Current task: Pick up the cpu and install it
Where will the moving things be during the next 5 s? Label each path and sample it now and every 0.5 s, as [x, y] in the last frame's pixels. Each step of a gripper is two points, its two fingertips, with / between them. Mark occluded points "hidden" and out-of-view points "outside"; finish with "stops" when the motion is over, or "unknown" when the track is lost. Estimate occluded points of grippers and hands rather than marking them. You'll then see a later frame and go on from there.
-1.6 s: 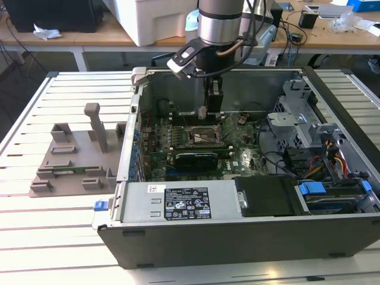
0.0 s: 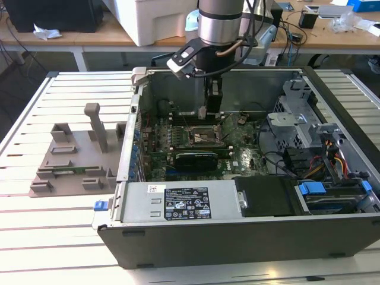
silver CPU chip: [207, 112] [207, 113] [207, 114] [206, 117] [206, 119] [205, 121] [205, 122] [204, 124] [204, 125] [204, 126] [204, 128]
black robot gripper: [211, 120]/[210, 106] [211, 121]/[210, 106] [211, 122]/[210, 107] [210, 124]/[209, 109] [210, 126]/[209, 112] [209, 128]/[208, 114] [208, 130]/[208, 116] [208, 132]/[207, 118] [208, 133]/[207, 119] [208, 134]/[207, 120] [207, 136]/[207, 122]

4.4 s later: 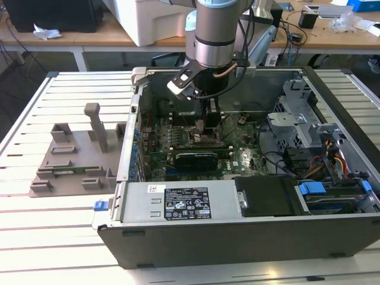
silver CPU chip: [204, 126] [204, 128] [204, 130] [203, 132] stops
black robot gripper: [208, 134]/[207, 119] [207, 136]/[207, 121] [207, 138]/[206, 123] [206, 140]/[206, 125] [205, 141]/[205, 127] [205, 142]/[205, 127] [205, 142]/[205, 128] [205, 142]/[205, 127] [205, 143]/[205, 126] [205, 136]/[205, 126] [205, 132]/[205, 126]

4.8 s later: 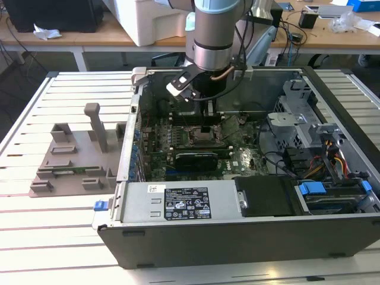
black robot gripper: [205, 132]/[205, 126] [205, 132]/[205, 126] [205, 132]/[205, 126] [204, 131]/[204, 126] [205, 132]/[205, 127] [207, 133]/[206, 128] [209, 135]/[208, 130] [210, 129]/[209, 124] [210, 122]/[210, 117] [211, 114]/[211, 110] [212, 107]/[211, 102]

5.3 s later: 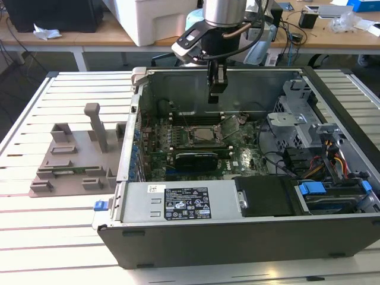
black robot gripper: [213, 103]/[212, 98] [213, 103]/[212, 98] [213, 103]/[212, 98] [216, 103]/[215, 98] [221, 103]/[221, 98] [228, 106]/[227, 101] [234, 109]/[233, 105] [240, 113]/[239, 108] [246, 116]/[245, 112] [246, 119]/[245, 115] [244, 122]/[243, 118]

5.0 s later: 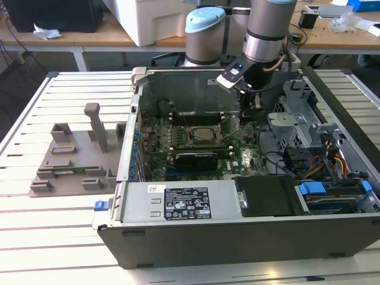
metal CPU socket retention plate: [228, 127] [227, 126] [227, 126] [226, 126] [225, 126] [224, 125] [223, 125] [222, 125] stops
black robot gripper: [244, 122]/[243, 118] [241, 122]/[240, 118] [239, 123]/[238, 118] [238, 123]/[237, 118] [237, 123]/[236, 118] [236, 123]/[235, 118] [235, 123]/[234, 118] [234, 123]/[233, 118] [233, 123]/[232, 118] [232, 123]/[231, 118] [230, 123]/[229, 118]

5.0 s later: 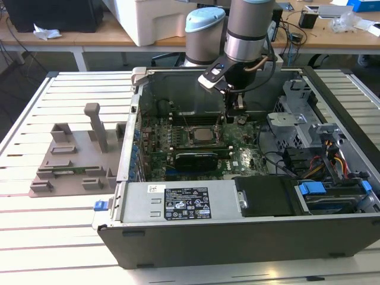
metal CPU socket retention plate: [220, 125] [219, 125] [219, 125] [218, 125] [218, 125] [217, 125] [215, 126] [211, 129] [207, 132] [204, 135] [204, 135]
black robot gripper: [230, 123]/[229, 118] [229, 123]/[228, 118] [228, 123]/[227, 118] [228, 123]/[227, 118] [227, 123]/[225, 118] [225, 123]/[224, 118] [223, 123]/[222, 118] [218, 123]/[217, 118] [214, 123]/[213, 119] [210, 123]/[209, 119] [204, 123]/[204, 119]

